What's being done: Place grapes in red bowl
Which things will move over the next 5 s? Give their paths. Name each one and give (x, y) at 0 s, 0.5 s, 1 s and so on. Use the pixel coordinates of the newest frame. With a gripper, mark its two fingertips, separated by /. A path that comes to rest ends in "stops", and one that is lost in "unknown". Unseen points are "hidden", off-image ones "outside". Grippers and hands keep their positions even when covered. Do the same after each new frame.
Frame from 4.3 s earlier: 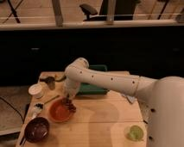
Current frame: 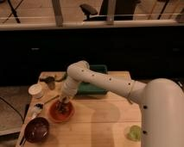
robot gripper: (60, 106)/(63, 106) (57, 101)/(68, 106) (54, 97)/(73, 104) (54, 97)/(74, 104) (54, 96)/(76, 103) stops

